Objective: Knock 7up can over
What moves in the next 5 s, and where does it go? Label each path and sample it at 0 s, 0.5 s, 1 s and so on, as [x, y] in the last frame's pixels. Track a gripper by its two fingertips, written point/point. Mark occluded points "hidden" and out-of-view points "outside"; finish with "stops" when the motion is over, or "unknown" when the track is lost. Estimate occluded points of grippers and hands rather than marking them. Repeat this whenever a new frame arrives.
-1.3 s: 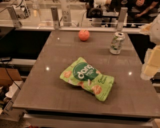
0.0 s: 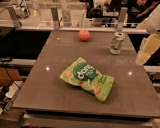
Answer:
robot gripper: [139, 62]/[138, 26] [135, 57]/[137, 24] [132, 52]/[136, 22] [128, 48]/[135, 22] [126, 47]/[133, 24] [122, 49]/[129, 27] [119, 50]/[125, 31] [116, 50]/[121, 34] [114, 49]/[118, 38] [113, 46]/[116, 40] [112, 46]/[114, 39]

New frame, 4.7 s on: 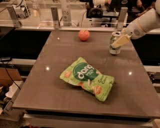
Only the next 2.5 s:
7up can: [116, 43] [114, 43] [114, 43] [112, 46] [110, 48] [109, 48]
robot gripper: [113, 46]/[116, 39] [112, 47]/[114, 39] [113, 48]/[114, 40] [112, 50]/[112, 42] [110, 52]/[110, 44] [108, 53]/[109, 45]

